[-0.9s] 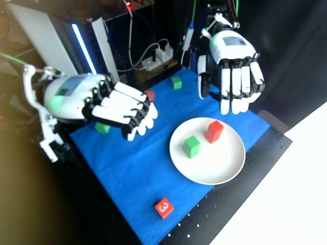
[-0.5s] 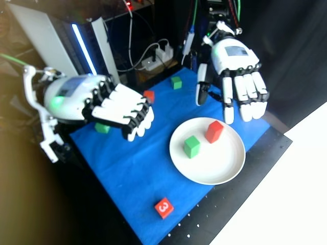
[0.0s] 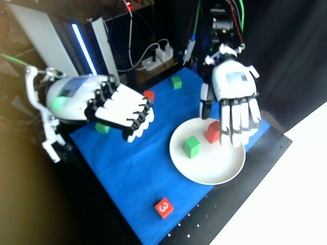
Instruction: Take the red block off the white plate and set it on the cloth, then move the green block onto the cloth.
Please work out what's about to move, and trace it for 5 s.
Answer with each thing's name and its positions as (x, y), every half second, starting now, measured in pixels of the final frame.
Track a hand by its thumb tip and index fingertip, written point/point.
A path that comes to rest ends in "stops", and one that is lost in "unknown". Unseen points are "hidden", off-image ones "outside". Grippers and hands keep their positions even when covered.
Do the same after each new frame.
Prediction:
red rectangular block: (214, 132) (214, 132) (212, 131) (215, 108) (192, 89) (179, 83) (177, 89) (180, 97) stops
left robot hand: (138, 109)/(152, 120) (138, 109)/(152, 120) (138, 109)/(152, 119) (138, 109)/(153, 119) (138, 109)/(153, 118) (138, 109)/(153, 118) (138, 109)/(153, 118) (137, 110)/(154, 120) (167, 113)/(187, 121) (187, 125)/(207, 128) (194, 135)/(215, 136)
right robot hand: (204, 118)/(225, 145) (205, 122)/(219, 145) (209, 123)/(218, 136) (209, 97)/(216, 113) (187, 80)/(191, 91) (174, 75)/(177, 85) (177, 76)/(185, 84) (186, 76)/(202, 81) (204, 74)/(238, 70) (213, 73)/(249, 67) (214, 73)/(249, 69)

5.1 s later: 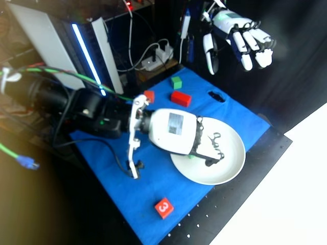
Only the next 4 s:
green rectangular block: (192, 147) hidden hidden hidden hidden (145, 124) (141, 130) (136, 136) (134, 139)
left robot hand: (196, 137)/(217, 137) (194, 141)/(212, 145) (193, 139)/(208, 143) (181, 131)/(198, 134) (158, 118)/(175, 121) (141, 114)/(157, 119) (138, 112)/(155, 116) (136, 110)/(152, 113) (134, 109)/(151, 112)
right robot hand: (214, 73)/(248, 69) (212, 73)/(246, 70) (214, 72)/(246, 70) (215, 71)/(247, 68) (215, 69)/(246, 67) stops

